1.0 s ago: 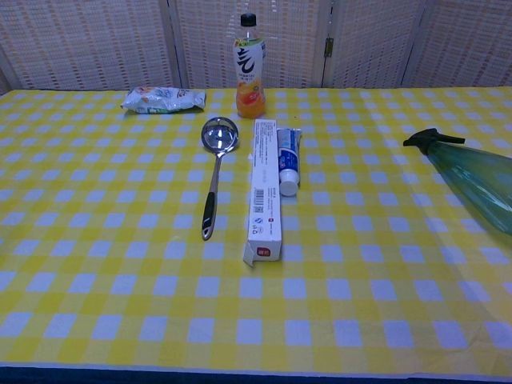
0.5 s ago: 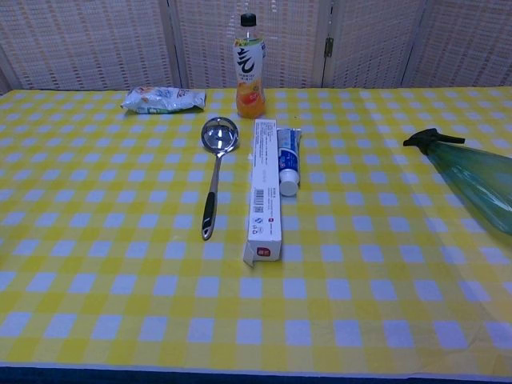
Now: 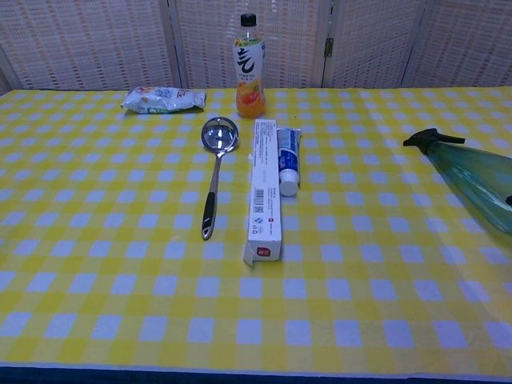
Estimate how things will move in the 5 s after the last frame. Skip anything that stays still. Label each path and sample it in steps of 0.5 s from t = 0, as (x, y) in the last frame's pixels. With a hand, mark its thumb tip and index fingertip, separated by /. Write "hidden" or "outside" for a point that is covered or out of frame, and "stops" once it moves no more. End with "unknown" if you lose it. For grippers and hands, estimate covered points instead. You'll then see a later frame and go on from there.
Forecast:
green spray bottle: (484, 181) (490, 173) (499, 161) (504, 155) (506, 154) (506, 154) (506, 154) (506, 155) (505, 159) (505, 159) (504, 132)
right robot hand: (510, 224)/(507, 200) (498, 213)/(479, 194) outside outside outside outside (505, 129)/(478, 121) (488, 157)/(471, 133) (479, 173)/(470, 147) (476, 165)/(472, 147) (475, 128)/(476, 110)

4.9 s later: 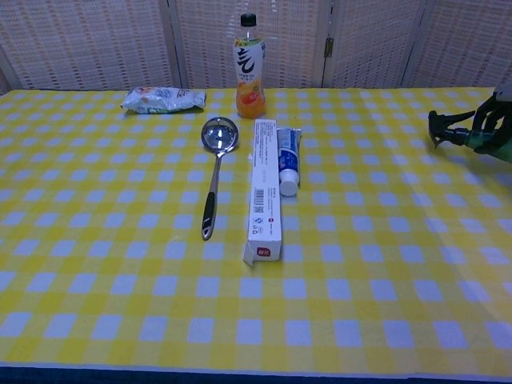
green spray bottle: (504, 147) (504, 70) (507, 104) (490, 122) (486, 124) (494, 137) (502, 146) (497, 142) (496, 140) (493, 137) (490, 134)
right robot hand: (475, 150)/(474, 132) (475, 41)/(485, 22) outside outside outside outside outside outside outside outside outside

